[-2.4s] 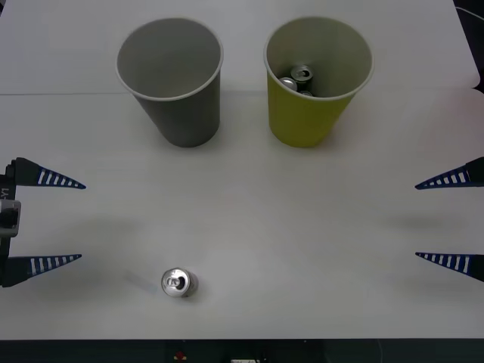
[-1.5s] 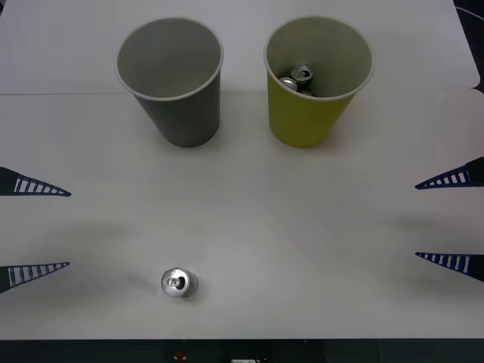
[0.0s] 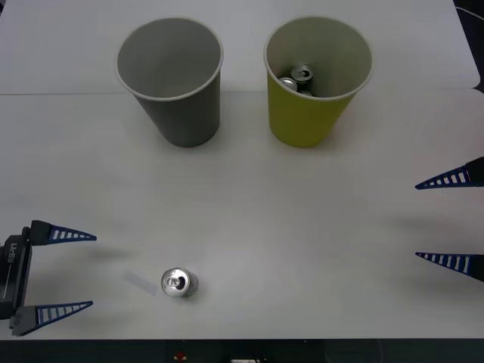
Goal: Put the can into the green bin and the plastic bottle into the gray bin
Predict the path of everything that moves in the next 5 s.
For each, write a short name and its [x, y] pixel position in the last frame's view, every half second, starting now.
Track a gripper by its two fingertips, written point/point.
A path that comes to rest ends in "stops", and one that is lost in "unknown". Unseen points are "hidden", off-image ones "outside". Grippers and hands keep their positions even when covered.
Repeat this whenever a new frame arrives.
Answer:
black and green drink can with silver top: [179, 283] [179, 283] [179, 283] [179, 283] [179, 283] [178, 281] [175, 273] [174, 258] [181, 234] [188, 210] [202, 181]
robot's left gripper: [91, 303]/[94, 243] [121, 303]/[120, 246] [146, 310]/[144, 253] [179, 306]/[175, 253] [192, 305]/[188, 253] [190, 285]/[189, 274] [188, 278]/[188, 276] [190, 257]/[190, 255] [198, 229]/[198, 227] [204, 207]/[204, 204] [219, 174]/[218, 172]

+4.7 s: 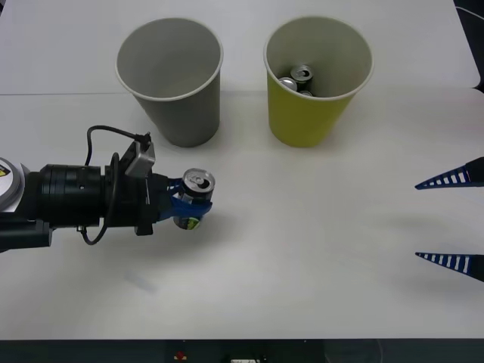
black and green drink can with silver top: [194, 199] [207, 170] [222, 121] [266, 57] [302, 23] [318, 30] [319, 49] [311, 73] [306, 90] stops
robot's left gripper: [210, 195]/[210, 193] [221, 166]/[220, 164] [238, 113]/[237, 111] [278, 38]/[276, 36] [314, 18]/[312, 17] [328, 26]/[326, 25] [346, 38]/[322, 18] [343, 42]/[305, 10] [312, 55]/[281, 18] [268, 93]/[246, 46] [222, 148]/[206, 89]

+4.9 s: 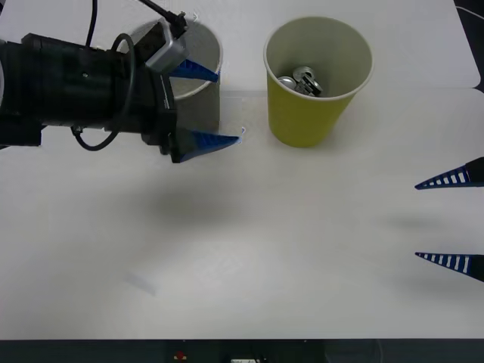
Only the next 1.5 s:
robot's left gripper: [234, 132]/[215, 77] [175, 193]/[171, 128] [130, 243]/[136, 172] [112, 256]/[119, 185]

